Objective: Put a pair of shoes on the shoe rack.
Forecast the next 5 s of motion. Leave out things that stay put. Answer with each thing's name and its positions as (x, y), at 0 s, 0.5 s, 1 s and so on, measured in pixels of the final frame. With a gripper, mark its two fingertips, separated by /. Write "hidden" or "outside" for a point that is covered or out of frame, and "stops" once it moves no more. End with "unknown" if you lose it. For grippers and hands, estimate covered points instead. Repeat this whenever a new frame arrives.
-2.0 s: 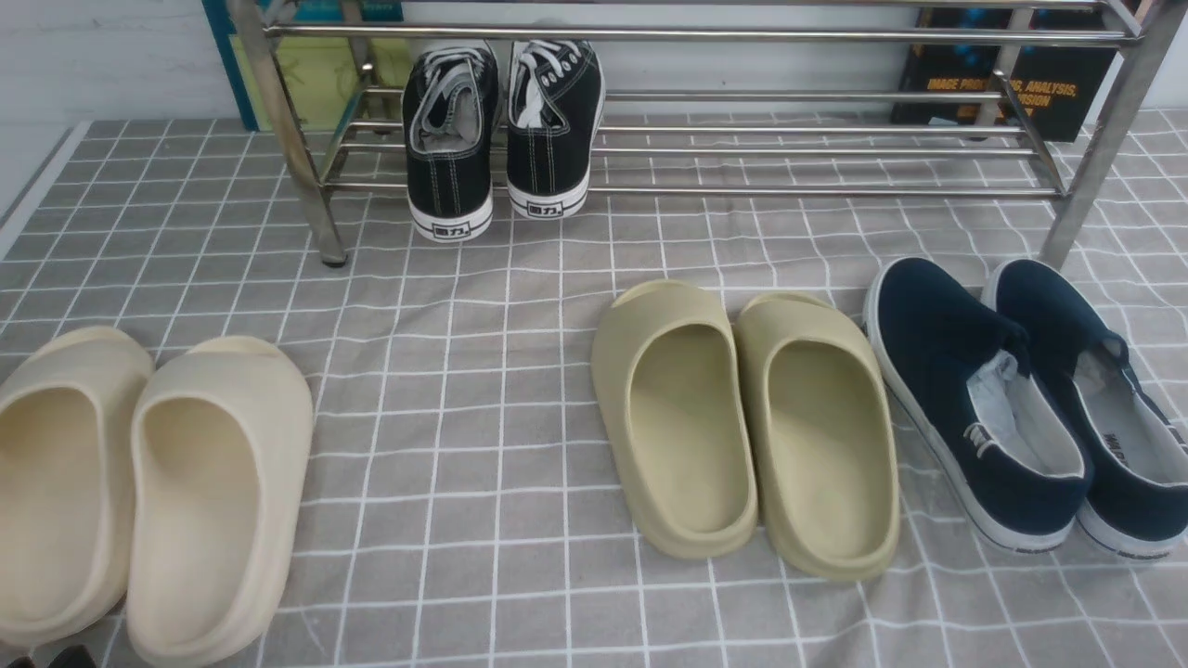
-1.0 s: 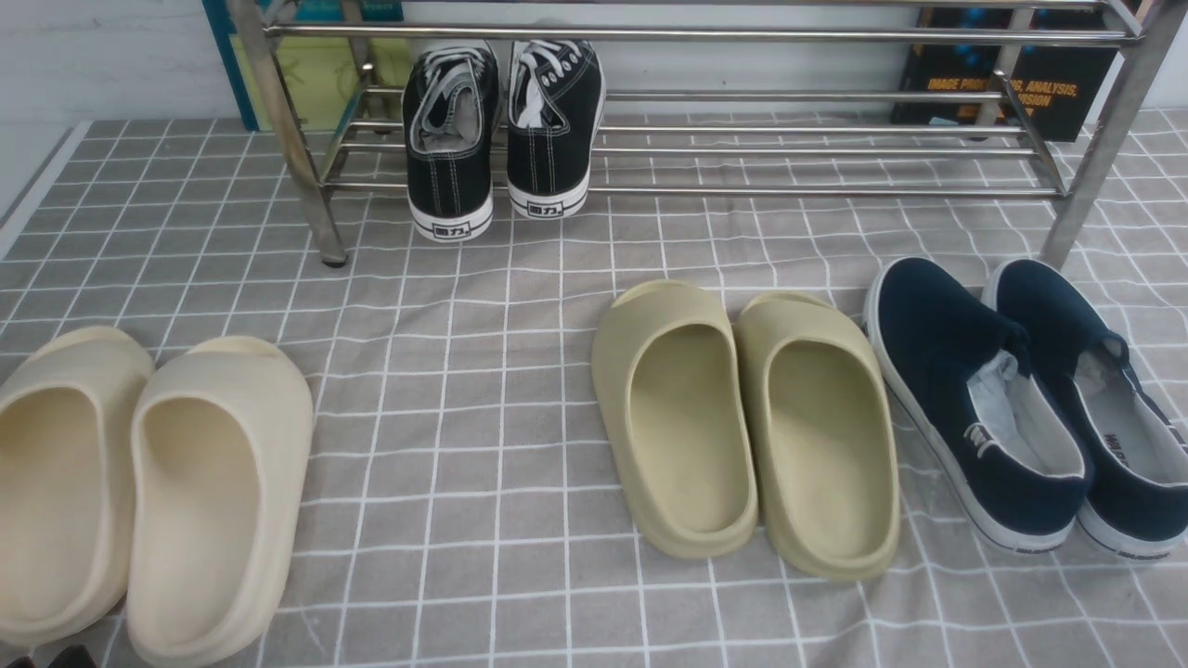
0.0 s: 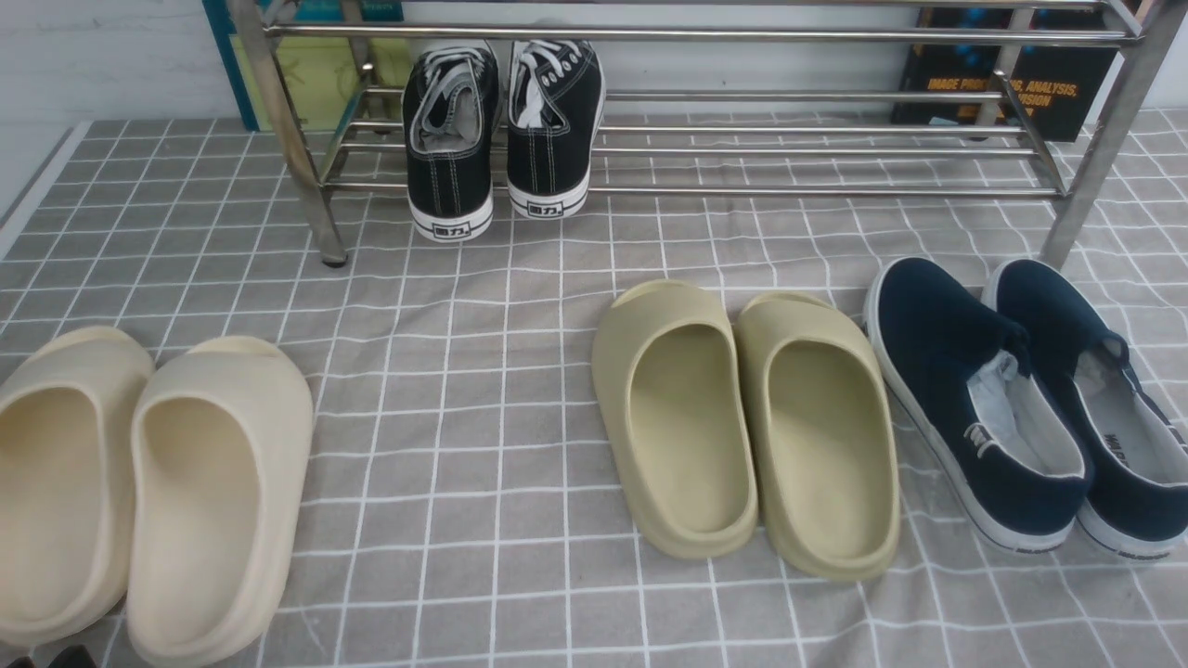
navy slip-on shoe: (975, 403) (975, 403) (975, 403) (975, 403) (975, 403) (975, 403) (975, 403) (975, 403) (983, 395) (964, 288) (917, 193)
robot's right gripper: outside outside outside outside outside outside outside (1009, 466)/(1069, 439) (973, 495)/(982, 491) (985, 304)/(991, 303) (893, 272)/(898, 271)

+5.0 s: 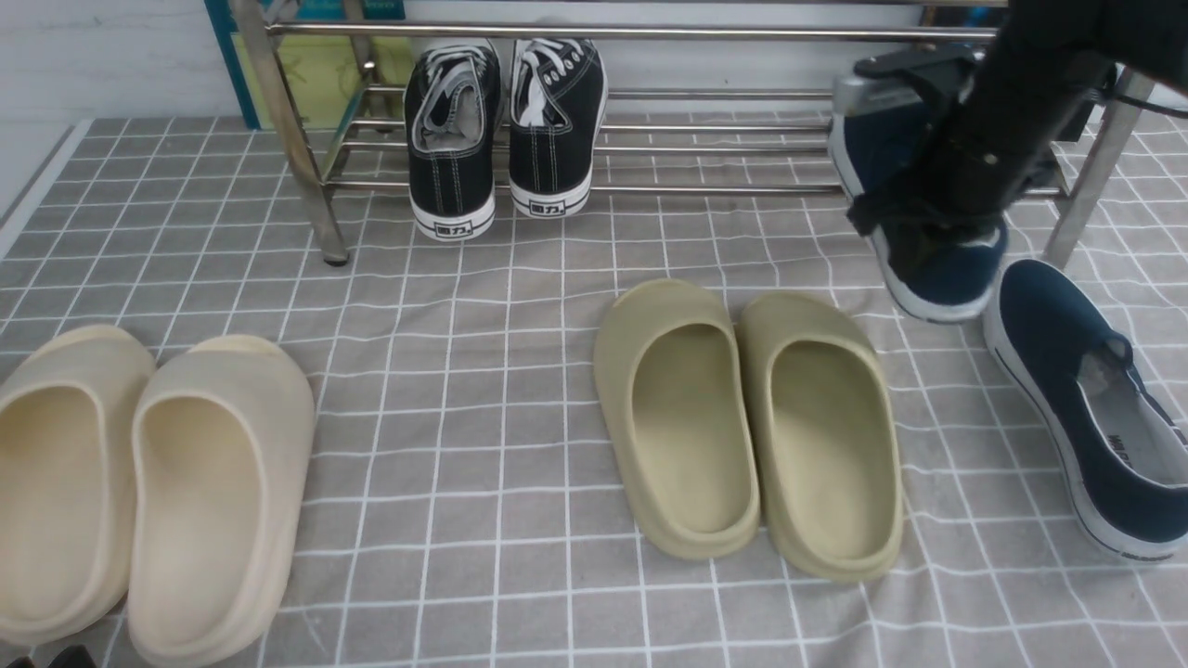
navy slip-on shoe: (917, 193) (877, 155) (866, 152) (860, 152) (857, 148) (851, 139) stops
navy slip-on shoe: (1093, 408) (1093, 408) (1093, 408) (1093, 408) (1093, 408) (1093, 408) (1093, 408) (1093, 408) (1101, 336) (1075, 231) (1016, 164)
robot's right gripper: (893, 272)/(898, 271) (841, 214)/(846, 213) (832, 189)/(879, 176) (942, 268)/(950, 265) (872, 246)/(872, 246) (906, 234)/(928, 226) (1075, 412)/(1135, 391) (1060, 470)/(1116, 456) (1105, 433)/(1109, 432) (1065, 296)/(1069, 295) (985, 212)/(989, 211)

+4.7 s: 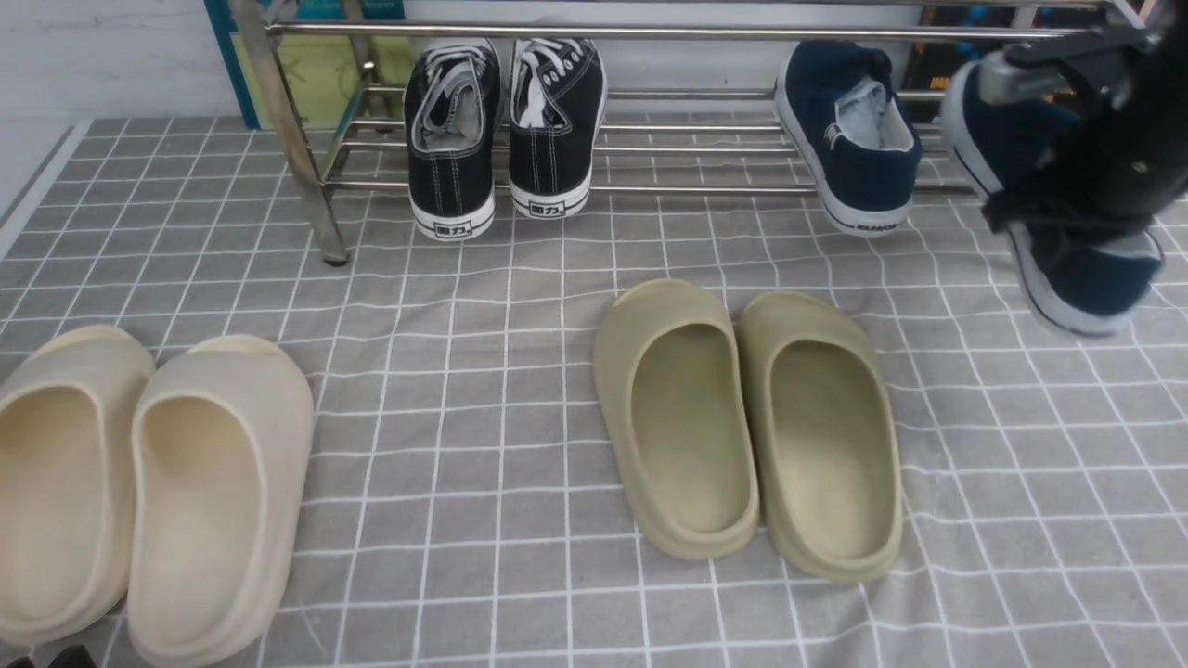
navy slip-on shoe: (1051, 195) (993, 144) (972, 138) stops
robot's right gripper: (1033, 255)/(1037, 254) (967, 191)/(971, 190) (941, 172)/(958, 167) (1009, 128)/(1061, 114) outside outside outside outside outside outside outside

